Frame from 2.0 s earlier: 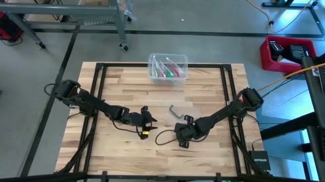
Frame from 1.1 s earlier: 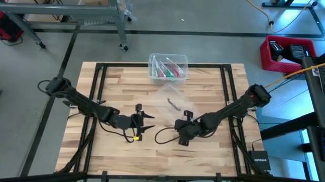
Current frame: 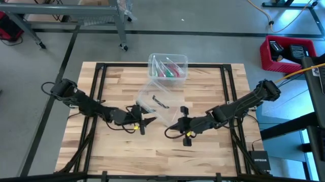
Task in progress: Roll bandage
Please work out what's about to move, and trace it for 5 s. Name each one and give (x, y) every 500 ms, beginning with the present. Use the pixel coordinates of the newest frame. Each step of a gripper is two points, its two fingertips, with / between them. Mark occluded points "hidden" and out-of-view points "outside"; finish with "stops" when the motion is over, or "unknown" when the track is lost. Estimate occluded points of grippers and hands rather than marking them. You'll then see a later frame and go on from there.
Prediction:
clear plastic lid with black handle: (160, 103) (159, 103) (159, 103) (158, 104) (158, 104) (155, 97) (152, 76) (160, 63) (167, 62) (165, 59) (161, 57)
robot's left gripper: (156, 111)/(157, 117) (155, 104)/(155, 110) (158, 103)/(158, 109) (158, 104)/(157, 111) (159, 109)/(159, 110) (156, 103)/(156, 104) (146, 77)/(146, 78) (158, 66)/(158, 67) (163, 67)/(163, 68) (154, 54)/(154, 55) (154, 53)/(154, 54)
robot's right gripper: (170, 128)/(170, 128) (172, 130)/(172, 130) (172, 130)/(172, 130) (172, 130)/(172, 130) (172, 132)/(172, 131) (179, 125)/(179, 117) (186, 88)/(188, 81) (174, 71)/(175, 65) (163, 75)/(163, 70) (181, 67)/(183, 61) (195, 63)/(198, 59)

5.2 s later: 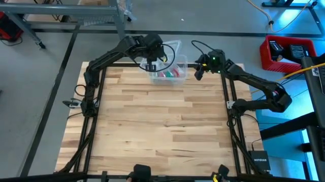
clear plastic lid with black handle: (160, 57) (164, 60) (165, 63) (165, 65) stops
robot's left gripper: (155, 56)/(155, 57) (160, 60)/(160, 61) (162, 61)/(162, 62) (164, 63)/(164, 64) (165, 64)/(165, 66) (165, 64)/(166, 68) (164, 60)/(164, 66) (156, 65)/(157, 69) (155, 70)/(155, 73) (153, 58)/(154, 62) (146, 78)/(146, 78)
robot's right gripper: (193, 66)/(196, 62) (187, 70)/(189, 66) (186, 70)/(189, 66) (186, 70)/(188, 67) (187, 70)/(189, 67) (191, 66)/(194, 62) (184, 67)/(186, 62) (179, 70)/(181, 66) (179, 69)/(182, 65) (180, 63)/(182, 58) (189, 71)/(189, 71)

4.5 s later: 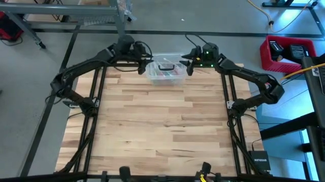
robot's left gripper: (153, 58)/(154, 62) (146, 78)/(146, 78) (134, 89)/(134, 89) (132, 94)/(133, 94) (130, 97)/(130, 98) (128, 97)/(128, 97) stops
robot's right gripper: (180, 63)/(182, 58) (189, 71)/(189, 71) (197, 82)/(197, 81) (201, 86)/(201, 85) (204, 89)/(204, 88) (205, 91)/(205, 91) (206, 87)/(206, 86) stops

